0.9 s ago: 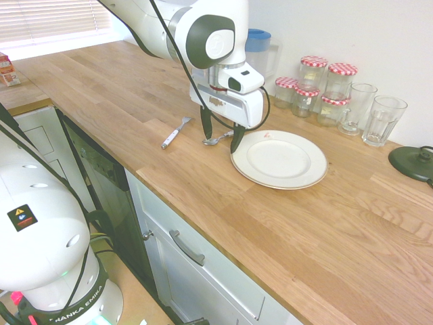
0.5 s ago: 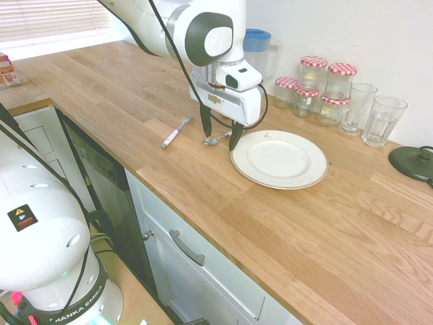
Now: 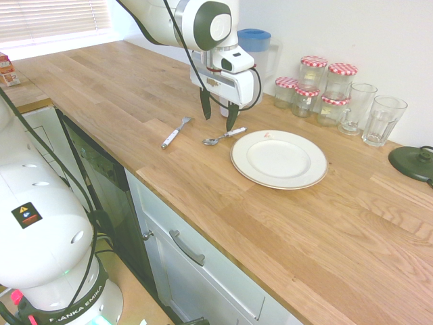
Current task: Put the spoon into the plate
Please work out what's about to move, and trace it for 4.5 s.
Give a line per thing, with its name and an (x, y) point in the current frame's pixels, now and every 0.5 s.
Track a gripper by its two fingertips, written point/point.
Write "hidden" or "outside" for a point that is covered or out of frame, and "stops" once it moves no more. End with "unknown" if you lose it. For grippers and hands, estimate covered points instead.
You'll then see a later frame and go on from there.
metal spoon with white handle: (224, 137) (224, 137) (223, 136) (223, 136) (221, 135) (222, 130) (244, 133) (271, 158) (271, 164) (275, 165)
robot gripper: (208, 119)/(228, 131) (215, 122)/(234, 133) (219, 124)/(235, 133) (223, 127)/(234, 134) (226, 129)/(233, 133) (229, 125)/(234, 128) (252, 128)/(257, 131) (281, 152)/(286, 156) (281, 158)/(286, 163) (279, 157)/(288, 166)

